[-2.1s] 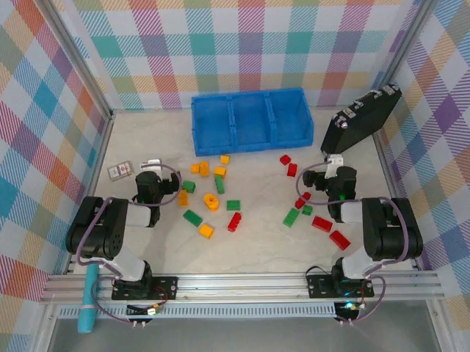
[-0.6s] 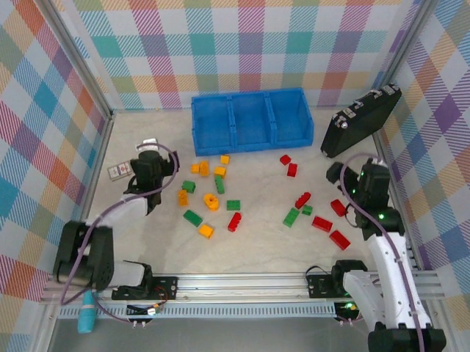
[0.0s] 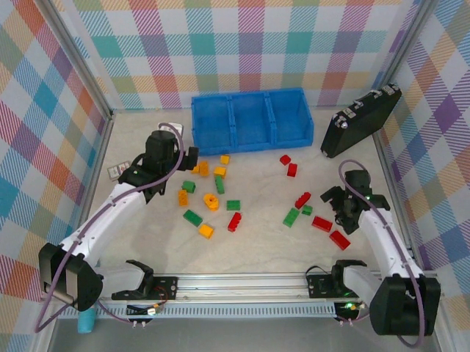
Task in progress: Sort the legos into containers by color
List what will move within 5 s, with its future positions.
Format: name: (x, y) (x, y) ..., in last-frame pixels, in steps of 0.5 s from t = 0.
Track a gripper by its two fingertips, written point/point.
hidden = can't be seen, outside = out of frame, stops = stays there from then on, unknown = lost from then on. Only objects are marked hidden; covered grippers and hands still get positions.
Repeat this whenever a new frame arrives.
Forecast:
red rectangular lego brick: hidden (339, 208) (338, 208) (338, 198) (344, 171) hidden hidden (288, 133) stops
robot's left gripper: (162, 144)/(191, 149) (157, 144)/(187, 151) (155, 139)/(185, 147) (155, 133)/(186, 141) (155, 128)/(186, 137) (156, 123)/(188, 133) (155, 109)/(189, 116) (162, 113)/(194, 119) (161, 113)/(192, 119) (165, 100)/(197, 106) (168, 92)/(200, 98)
robot's right gripper: (328, 200)/(344, 222) (333, 196)/(348, 218) (332, 198)/(345, 214) (334, 198)/(344, 209) (344, 149)/(354, 160) (305, 111)/(318, 116) (282, 112)/(295, 114) (279, 120)/(296, 121) (283, 127)/(302, 129) (282, 161)/(300, 165) (286, 166)/(295, 168)

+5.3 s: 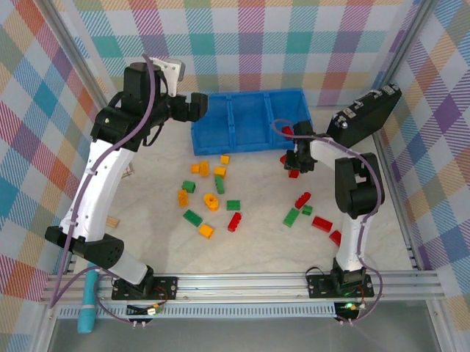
short red lego brick: (294, 172) (301, 128) (292, 127) (283, 131) (280, 134) stops
small square red lego brick: (285, 159) (285, 159) (285, 159) (285, 159) (285, 159) (285, 159) (285, 159) (287, 160) (290, 167) stops
robot's left gripper: (170, 92)/(202, 99) (172, 98)/(203, 105) (172, 97)/(203, 105) (173, 97)/(204, 105) (173, 97)/(204, 105) (170, 96)/(201, 105) (167, 98)/(199, 108) (167, 99)/(199, 108) (167, 101)/(198, 111) (161, 103)/(193, 113) (159, 103)/(192, 114)
robot's right gripper: (289, 167)/(296, 169) (297, 123)/(305, 123) (286, 122)/(293, 122) (282, 124)/(292, 125) (284, 124)/(297, 125) (279, 150)/(295, 153) (279, 155)/(293, 158) (282, 154)/(292, 156) (286, 162)/(294, 163) (286, 138)/(297, 139) (282, 161)/(299, 162)

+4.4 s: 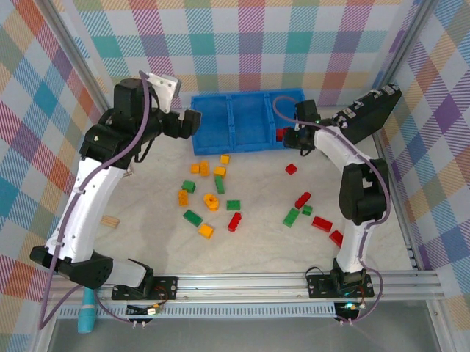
small square red lego brick: (291, 169) (291, 169) (290, 169) (291, 170) (291, 159) (292, 140) (295, 135) (297, 132) stops
robot's left gripper: (163, 103)/(194, 114) (159, 103)/(192, 114) (158, 103)/(191, 114) (156, 103)/(189, 114) (153, 105)/(186, 116) (151, 103)/(185, 115) (153, 104)/(186, 117) (155, 105)/(188, 117) (155, 109)/(188, 121) (147, 113)/(181, 125) (140, 114)/(175, 127)
robot's right gripper: (288, 143)/(296, 144) (282, 157)/(299, 158) (279, 169)/(296, 168) (285, 169)/(294, 169) (287, 170)/(295, 169) (286, 120)/(294, 119) (284, 123)/(292, 123) (285, 121)/(297, 122) (298, 144)/(313, 147) (301, 197)/(317, 206) (296, 193)/(308, 199)

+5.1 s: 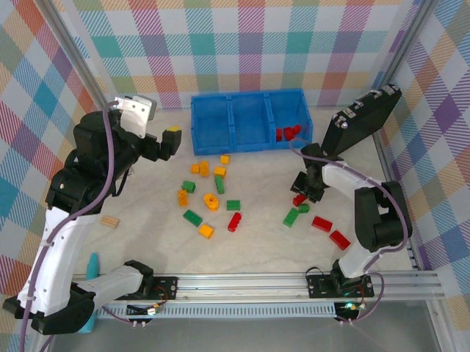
long red studded lego brick: (300, 198) (301, 187) (301, 138) (292, 120) (280, 124) stops
red rectangular lego brick: (322, 224) (322, 224) (322, 224) (322, 224) (322, 224) (322, 224) (322, 224) (322, 224) (322, 223) (321, 209) (320, 196)
robot's left gripper: (140, 114)/(175, 127) (142, 114)/(177, 127) (141, 113)/(176, 127) (145, 109)/(179, 123) (149, 108)/(182, 123) (149, 112)/(182, 127) stops
robot's right gripper: (296, 192)/(307, 197) (299, 192)/(304, 194) (298, 130)/(304, 131) (289, 115)/(295, 115) (290, 119)/(299, 120) (306, 168)/(324, 171) (318, 216)/(337, 225) (312, 215)/(332, 224) (313, 218)/(331, 226) (319, 221)/(325, 223) (314, 153)/(321, 155)

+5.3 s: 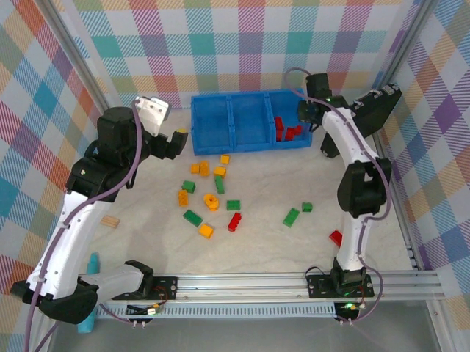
red rectangular lego brick: (339, 240) (339, 240) (339, 240) (339, 240) hidden hidden hidden hidden (341, 228) (353, 231) (355, 235)
robot's left gripper: (148, 115)/(181, 130) (152, 115)/(184, 131) (157, 113)/(188, 129) (160, 118)/(190, 133) (156, 122)/(187, 138) stops
robot's right gripper: (304, 114)/(311, 115) (291, 116)/(297, 117) (285, 114)/(295, 115) (313, 149)/(333, 155) (320, 221)/(342, 238) (324, 231)/(345, 251) (325, 233)/(346, 250) (328, 225)/(343, 237) (327, 210)/(341, 220) (327, 157)/(341, 164) (344, 211)/(361, 233)

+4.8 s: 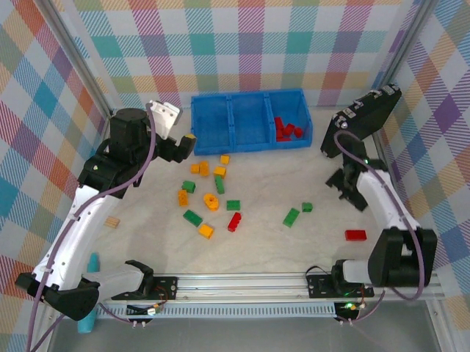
red rectangular lego brick: (355, 235) (355, 235) (355, 233) (355, 229) (355, 227) hidden hidden (287, 123) stops
robot's left gripper: (160, 119)/(190, 136) (159, 126)/(187, 145) (163, 125)/(190, 145) (164, 125)/(190, 146) (165, 118)/(191, 139) (166, 114)/(193, 134) (160, 102)/(190, 121) (159, 103)/(189, 122) (159, 101)/(190, 120) (152, 109)/(184, 128) (140, 120)/(174, 139)
robot's right gripper: (336, 186)/(357, 203) (347, 227)/(356, 251) (351, 223)/(356, 246) (351, 224)/(354, 235) (357, 197)/(360, 205) (329, 108)/(336, 111) (285, 106)/(292, 106) (282, 123)/(293, 123) (282, 108)/(295, 108) (244, 184)/(262, 189) (234, 211)/(251, 220)

